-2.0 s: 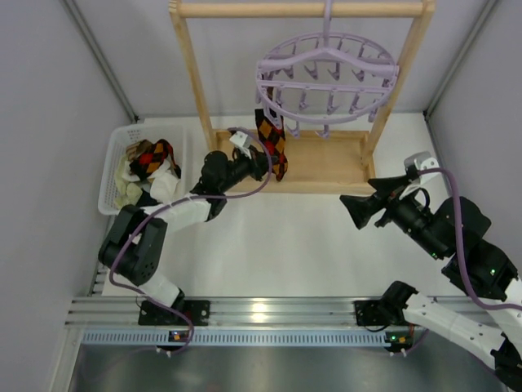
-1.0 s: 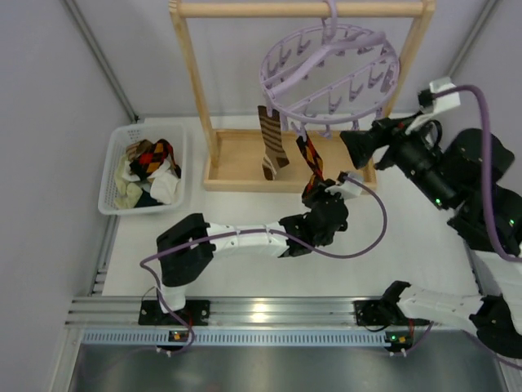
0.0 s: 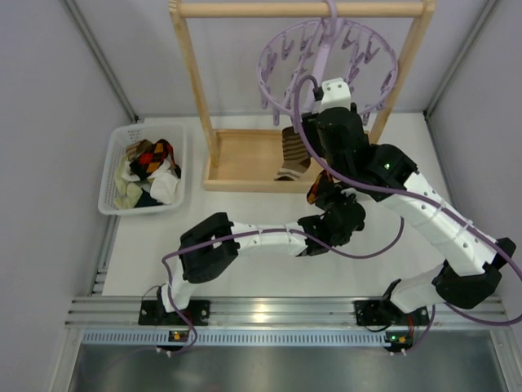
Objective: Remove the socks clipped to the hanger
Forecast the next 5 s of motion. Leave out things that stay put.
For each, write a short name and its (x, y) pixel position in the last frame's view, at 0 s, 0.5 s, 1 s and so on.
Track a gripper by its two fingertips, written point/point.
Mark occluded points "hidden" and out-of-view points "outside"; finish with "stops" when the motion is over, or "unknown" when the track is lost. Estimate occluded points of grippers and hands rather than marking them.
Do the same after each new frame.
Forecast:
red and orange argyle sock: (321, 176) (324, 178) (325, 180) (326, 181) (325, 187) (262, 180) (186, 163) (167, 170) (159, 172) stops
brown striped sock: (294, 154) (287, 153) (286, 150) (282, 149) (283, 149) (290, 152) (292, 153) (289, 151) (286, 150) (282, 149) (277, 148)
robot's left gripper: (323, 180)/(323, 180) (324, 182)/(324, 182) (326, 184)/(326, 184) (328, 185)/(328, 185) (314, 194)/(314, 194) (242, 169)/(242, 169) (160, 148)/(160, 148) (127, 174)/(145, 161) (145, 156)/(171, 139) (242, 159)/(261, 169) (256, 150)/(273, 165)
robot's right gripper: (314, 134)/(338, 128) (319, 136)/(340, 131) (317, 129)/(337, 125) (325, 124)/(331, 123) (326, 124)/(333, 123) (322, 135)/(344, 131) (332, 167)/(361, 160) (346, 177)/(375, 169) (347, 180)/(377, 172) (353, 189)/(384, 178) (348, 196)/(376, 181)

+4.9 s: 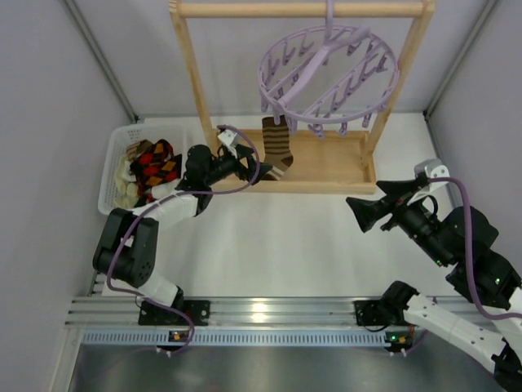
brown striped sock: (277, 149) (273, 145) (263, 145) (274, 152) (303, 166) (315, 178) (283, 159) (255, 147) (268, 159) (291, 177) hidden
robot's left gripper: (255, 151)/(272, 165) (271, 149)/(281, 158) (271, 156)/(271, 156) (283, 176)/(283, 176) (313, 191)/(313, 191) (324, 190)/(324, 190) (283, 175)/(283, 175) (239, 171)/(239, 171) (259, 183)/(259, 183) (298, 190)/(298, 190) (306, 192)/(306, 192)
robot's right gripper: (348, 196)/(377, 181) (341, 197)/(368, 181) (338, 197)/(365, 181) (349, 186)/(378, 174) (348, 140)/(379, 132) (295, 147)/(322, 135) (293, 145)/(321, 133) (276, 147)/(304, 134) (251, 141)/(278, 127) (264, 133)/(290, 122) (296, 140)/(320, 132)

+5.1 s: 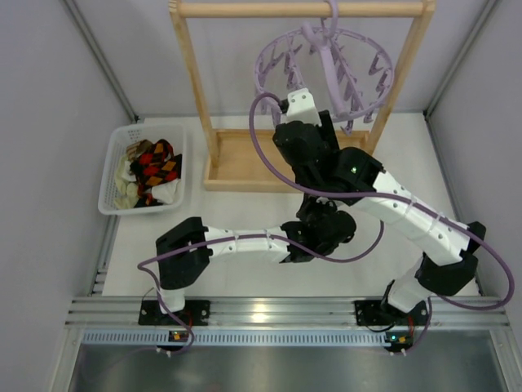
brown striped sock: hidden hidden hidden hidden (321, 197) (300, 206) (252, 194) (203, 186) (171, 181) (153, 178) (152, 176)
robot's left gripper: (307, 192)/(307, 192) (314, 191)/(314, 191) (316, 195)/(316, 195) (318, 196)/(318, 196) (317, 203)/(317, 203) (290, 207)/(290, 207) (223, 180)/(223, 180) (167, 163)/(167, 163) (135, 172)/(141, 167) (118, 161)/(143, 142) (147, 168)/(179, 162)
robot's right gripper: (301, 140)/(324, 133) (314, 134)/(336, 130) (320, 130)/(340, 127) (321, 124)/(333, 123) (323, 124)/(331, 123) (312, 128)/(330, 126) (299, 148)/(334, 138) (308, 188)/(341, 173) (318, 197)/(350, 183) (319, 196)/(350, 187) (347, 188)/(383, 186)

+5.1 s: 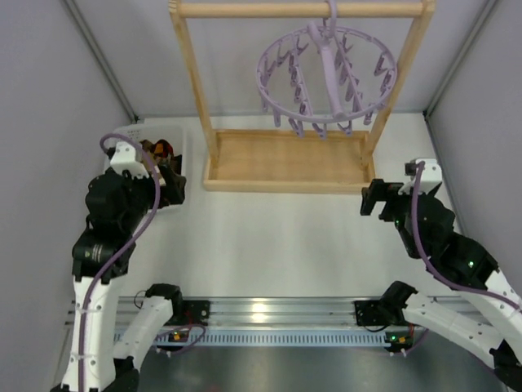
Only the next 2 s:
robot's left gripper: (151, 180)/(183, 178) (134, 213)/(169, 215) (132, 218)/(167, 220) (137, 218)/(171, 222) (139, 219)/(173, 222)
robot's right gripper: (365, 187)/(402, 187) (401, 200)/(443, 200) (401, 205)/(442, 204) (398, 207)/(438, 206) (395, 206)/(434, 204)

